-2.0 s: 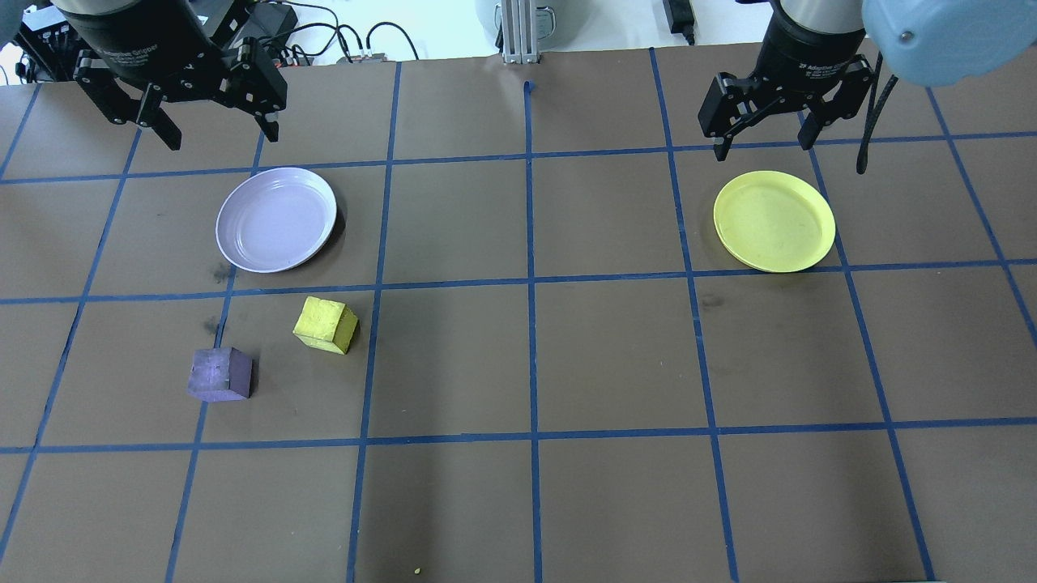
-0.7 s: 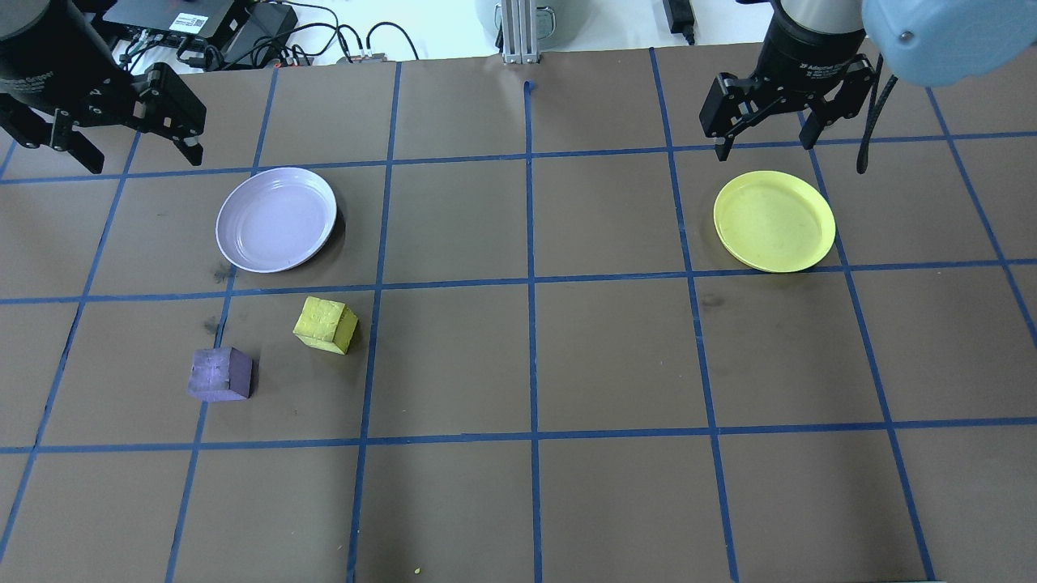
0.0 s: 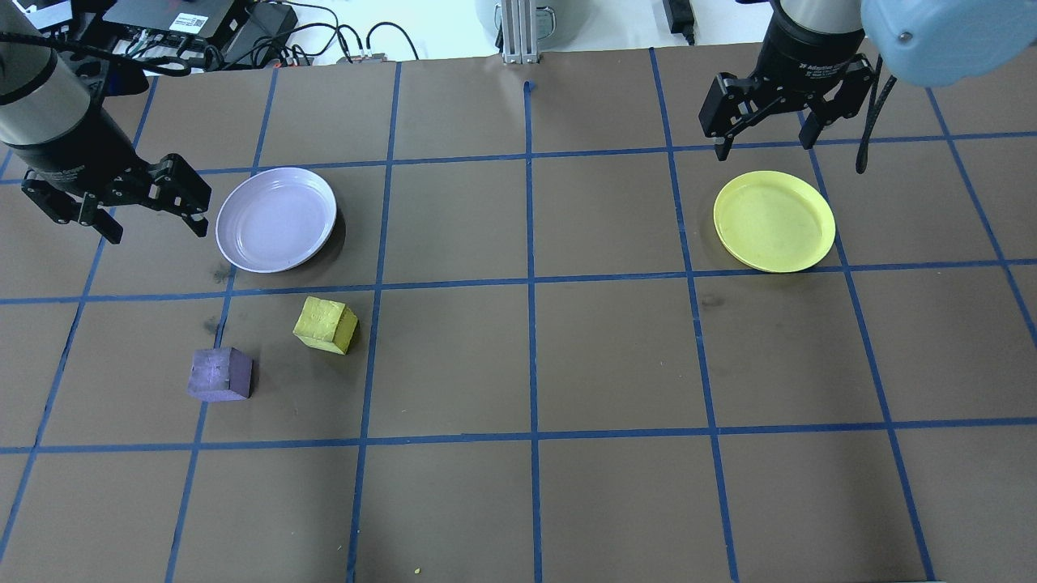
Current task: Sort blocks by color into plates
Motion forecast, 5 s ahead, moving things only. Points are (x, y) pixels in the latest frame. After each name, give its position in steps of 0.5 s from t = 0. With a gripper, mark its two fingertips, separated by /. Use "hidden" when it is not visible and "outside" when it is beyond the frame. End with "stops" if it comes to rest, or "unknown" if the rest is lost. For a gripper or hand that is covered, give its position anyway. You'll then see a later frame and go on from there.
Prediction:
robot's left gripper: (120, 235)/(201, 229) (123, 252)/(201, 245) (120, 276)/(196, 269) (129, 306)/(202, 300) (132, 351)/(201, 340) (153, 367)/(218, 359) (164, 368)/(226, 362) (172, 372)/(231, 366) (191, 376)/(232, 371) (211, 376)/(217, 375) (204, 363)/(204, 363)

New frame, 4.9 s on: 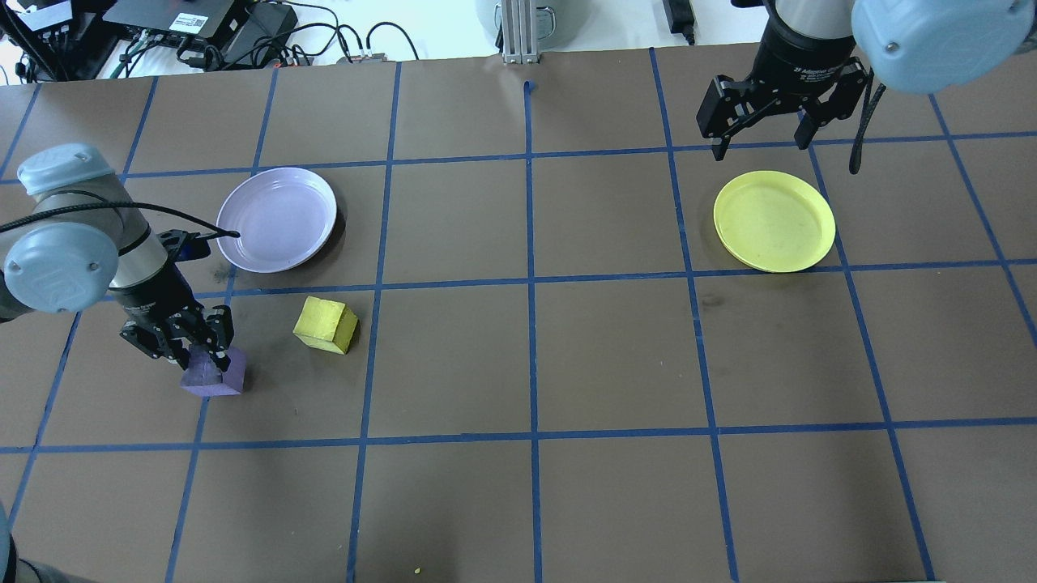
purple block: (212, 371) (188, 271) (220, 217) (250, 212) (264, 217) (262, 214) (262, 214) hidden hidden hidden hidden
robot's left gripper: (208, 369)/(208, 369) (182, 270)/(182, 270) (216, 208)/(225, 208) (217, 206)/(268, 203) (219, 206)/(271, 204) (241, 179)/(296, 180) (268, 194)/(326, 205) (287, 266)/(341, 278) (295, 294)/(348, 304) (299, 315)/(352, 322) (327, 327)/(329, 328)

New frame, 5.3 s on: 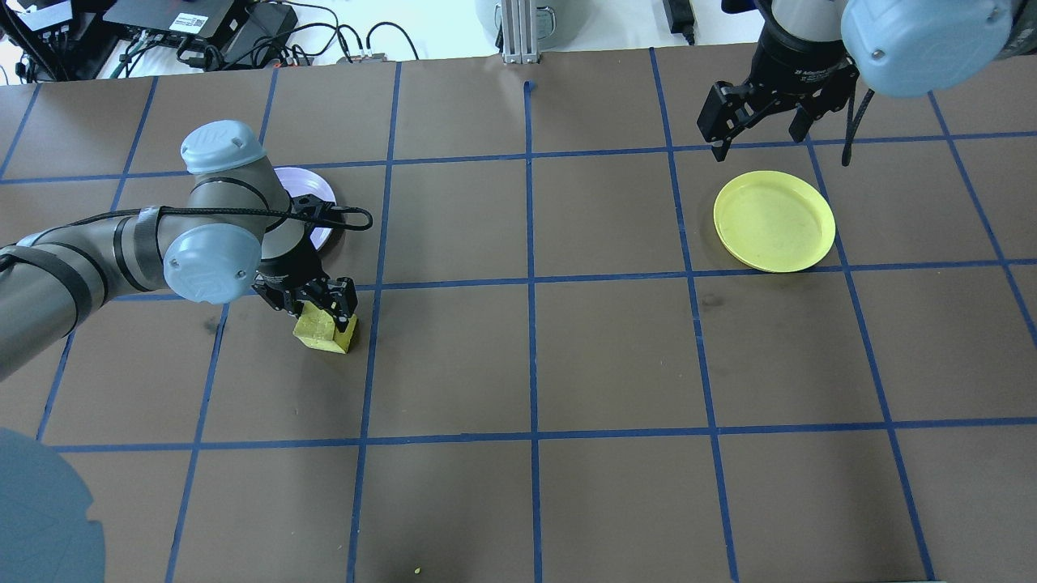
yellow block: (326, 325) (348, 314) (453, 295) (562, 324) (598, 337) stops
robot's left gripper: (327, 327)/(327, 327) (349, 317)/(349, 317) (452, 297)/(452, 297) (562, 327)/(563, 327) (579, 341)/(626, 340) (578, 327)/(641, 325) (565, 291)/(630, 286) (434, 232)/(502, 229) (273, 206)/(347, 205) (125, 159)/(212, 154) (122, 152)/(209, 141)
robot's right gripper: (719, 155)/(792, 138) (719, 156)/(793, 139) (722, 162)/(795, 144) (727, 164)/(799, 147) (739, 163)/(811, 147) (739, 162)/(811, 146) (737, 165)/(808, 150) (708, 189)/(777, 178) (658, 228)/(728, 226) (616, 285)/(684, 282) (574, 315)/(638, 309)

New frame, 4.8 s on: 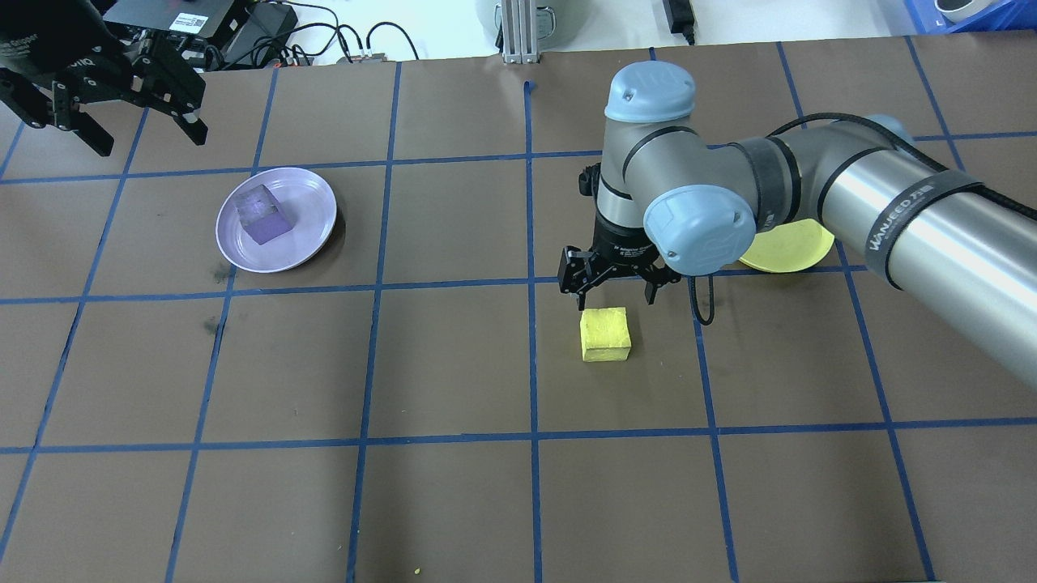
yellow block: (604, 334) (604, 334) (604, 333) (606, 316) (649, 241) (721, 197) (787, 193) (784, 203) stops
robot's right gripper: (583, 305)/(647, 300) (574, 330)/(636, 323) (601, 347)/(606, 346) (602, 326)/(602, 326) (632, 243)/(632, 243) (747, 184)/(747, 184) (773, 199)/(799, 194) (755, 207)/(813, 195) (763, 185)/(826, 175) (749, 168)/(823, 164) (744, 179)/(833, 181)

